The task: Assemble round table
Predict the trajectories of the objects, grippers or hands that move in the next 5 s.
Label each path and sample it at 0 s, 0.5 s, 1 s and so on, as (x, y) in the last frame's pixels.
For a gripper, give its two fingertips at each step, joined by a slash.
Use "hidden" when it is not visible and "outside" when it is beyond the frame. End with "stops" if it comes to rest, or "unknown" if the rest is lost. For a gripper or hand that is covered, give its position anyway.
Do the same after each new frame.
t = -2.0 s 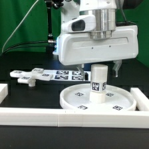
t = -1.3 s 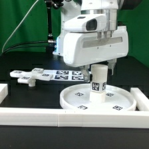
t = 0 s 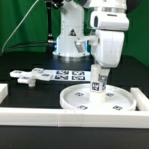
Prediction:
gripper: (103, 81)/(98, 75) (102, 80)/(98, 76) (101, 80)/(99, 77) (96, 79)/(103, 76) (94, 79)/(106, 77) (91, 78)/(106, 78) (91, 78)/(106, 79) (93, 77)/(105, 79) (94, 77)/(104, 80) (89, 76)/(110, 79) (87, 78)/(112, 78)

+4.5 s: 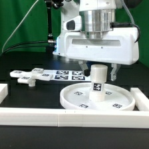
gripper: (89, 76)/(110, 79) (87, 78)/(112, 78) (87, 80)/(111, 77) (89, 81)/(107, 77) (95, 82)/(106, 76) (97, 83)/(100, 76) (101, 83)/(95, 76) (104, 83)/(94, 76) (103, 82)/(97, 77) (100, 81)/(99, 77) (97, 81)/(102, 78)

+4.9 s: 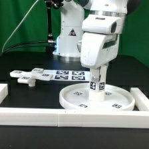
gripper: (97, 81)/(102, 78) (96, 80)/(104, 78) (93, 80)/(106, 79) (91, 79)/(107, 80) (91, 79)/(106, 80) (91, 78)/(104, 81) (91, 78)/(104, 81) (91, 74)/(111, 77) (90, 73)/(111, 75) (80, 63)/(101, 64) (80, 62)/(104, 62)

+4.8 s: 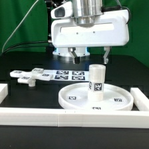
gripper: (79, 64)/(102, 64) (75, 53)/(100, 52) (69, 56)/(93, 55) (47, 60)/(71, 58) (37, 63)/(60, 62) (28, 65)/(50, 64) (18, 72)/(38, 71) (18, 75)/(39, 72) (19, 75)/(40, 72) (21, 74)/(40, 71) (20, 76)/(39, 73)

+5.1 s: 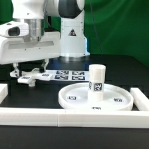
white cross-shaped table base: (31, 76) (31, 76) (32, 75) (33, 74) (70, 58) (95, 44) (95, 48) (97, 54) (99, 58) (99, 61) (99, 62)
gripper: (20, 76)/(39, 73) (20, 78)/(39, 74) (21, 80)/(40, 76) (27, 77)/(40, 74) (63, 60)/(77, 58) (88, 45)/(104, 44) (84, 49)/(100, 48) (87, 55)/(103, 54) (91, 59)/(106, 57) (91, 64)/(107, 62) (90, 64)/(106, 63)

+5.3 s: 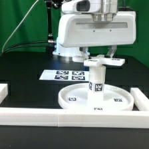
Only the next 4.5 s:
gripper: (90, 64)/(106, 63) (90, 64)/(106, 63) (89, 65)/(107, 64) (90, 65)/(107, 64) (93, 64)/(106, 64) (96, 64)/(104, 64) (98, 52)/(114, 50) (94, 52)/(118, 49) (94, 51)/(121, 48) (94, 51)/(119, 48)

